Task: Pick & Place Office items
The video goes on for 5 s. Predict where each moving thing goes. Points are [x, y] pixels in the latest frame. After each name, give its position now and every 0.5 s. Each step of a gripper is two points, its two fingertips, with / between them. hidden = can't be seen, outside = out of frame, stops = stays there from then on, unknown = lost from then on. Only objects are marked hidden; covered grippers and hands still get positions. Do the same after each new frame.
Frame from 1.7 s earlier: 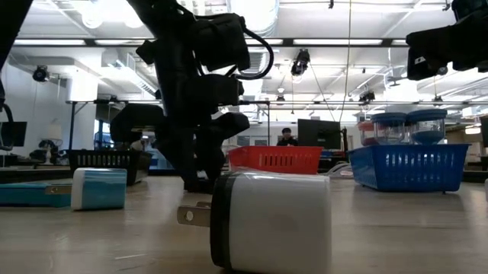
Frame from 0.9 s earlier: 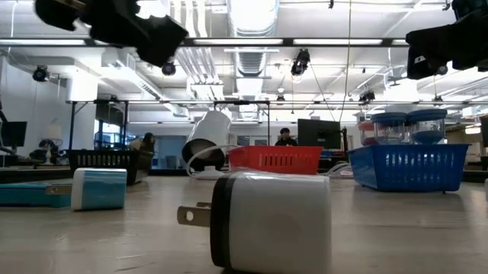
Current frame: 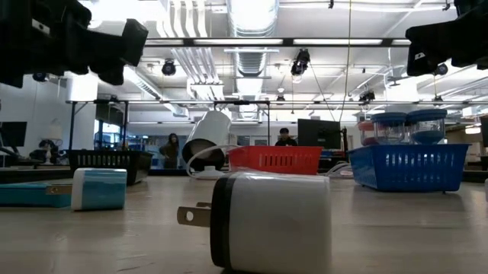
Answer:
small flat black box: [133, 42] [146, 44] [167, 45] [238, 74] [274, 124] hidden hidden hidden hidden hidden hidden
robot's left gripper: [137, 49]/[127, 42] [136, 54]/[127, 48] [165, 50]/[162, 43] [237, 78]/[238, 74] [270, 133]/[272, 132] [269, 155]/[270, 156] [268, 150]/[270, 150] [226, 69]/[224, 63] [155, 46]/[155, 46] [139, 58]/[139, 58] [137, 77]/[137, 77]
robot's right gripper: [409, 34]/[408, 34] [409, 34]/[408, 34] [404, 37]/[403, 37] stops

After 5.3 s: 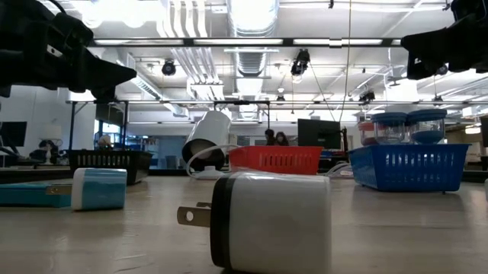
robot's left gripper: [135, 74]/[134, 74] [134, 74]/[134, 74] [134, 74]/[134, 74] [134, 74]/[134, 74] [134, 76]/[134, 76] [133, 84]/[133, 84] stops
robot's right gripper: [403, 42]/[403, 42] [404, 41]/[403, 41] [405, 22]/[405, 22] [413, 5]/[412, 6] outside/[485, 14] outside outside outside outside outside outside

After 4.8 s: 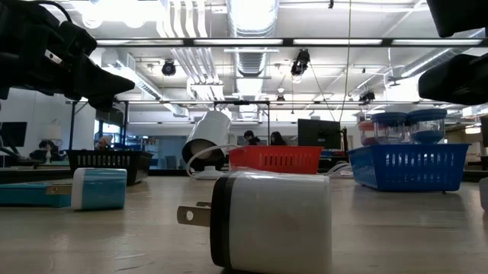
small white charger: hidden hidden hidden hidden hidden [384, 11] [370, 7] [324, 0] [284, 0] hidden [246, 1]
robot's left gripper: [132, 85]/[132, 85] [132, 85]/[132, 85] [132, 85]/[132, 85] [133, 81]/[133, 81] [136, 72]/[136, 72] [136, 66]/[136, 66] [136, 78]/[136, 78] [139, 76]/[139, 76] [149, 39]/[144, 36] [189, 12]/[181, 1] [224, 15]/[219, 3]
robot's right gripper: outside outside/[484, 61] outside outside outside [395, 10]/[385, 16] [394, 3]/[385, 10] outside outside outside outside

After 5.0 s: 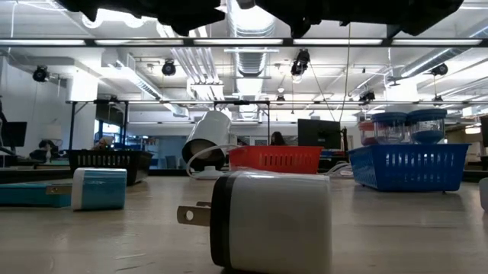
small white charger: [246, 1] [246, 1] [246, 1] [246, 0] [247, 0] [247, 0] [246, 1] [237, 0] hidden [156, 2] [146, 42]
robot's left gripper: [224, 15]/[219, 3] [239, 5]/outside [247, 4]/outside [248, 2]/outside outside outside outside outside outside [155, 0]/outside [147, 40]/[138, 35]
robot's right gripper: outside outside outside outside outside outside outside outside outside [355, 1]/[355, 1] [357, 23]/[357, 23]

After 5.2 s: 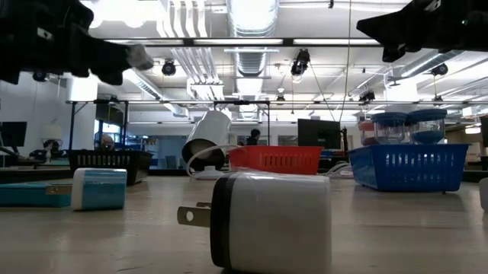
small white charger: [140, 57] [127, 75] [124, 78] [128, 75] [131, 72] [130, 68] [126, 87] [122, 119] [117, 143] [119, 153] [123, 155]
robot's left gripper: [140, 56]/[131, 51] [127, 74]/[117, 70] [124, 78]/[114, 75] [123, 84]/[112, 81] [131, 70]/[125, 66] [128, 66]/[126, 61] [129, 83]/[126, 80] [125, 117]/[122, 117] [122, 137]/[118, 139] [122, 149]/[117, 152] [126, 152]/[121, 155]
robot's right gripper: [357, 25]/[357, 25] [362, 21]/[362, 21] [373, 14]/[373, 14] [374, 18]/[374, 18] stops

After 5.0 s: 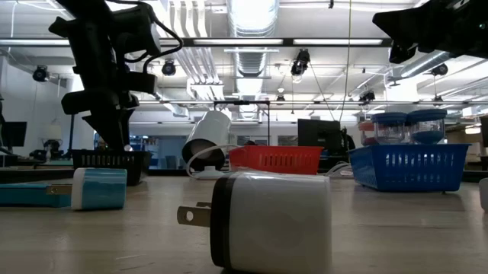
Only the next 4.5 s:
robot's left gripper: [126, 152]/[121, 155] [127, 151]/[121, 155] [127, 148]/[118, 155] [131, 108]/[125, 108] [134, 36]/[127, 31] [130, 42]/[129, 41] [120, 55]/[119, 55] [120, 64]/[119, 63] [119, 68]/[119, 68] [118, 73]/[118, 73]
robot's right gripper: [373, 19]/[373, 19] [373, 18]/[373, 19] [373, 19]/[373, 19] [373, 19]/[373, 19] [373, 19]/[373, 19] [373, 19]/[373, 19] [366, 30]/[366, 30] stops

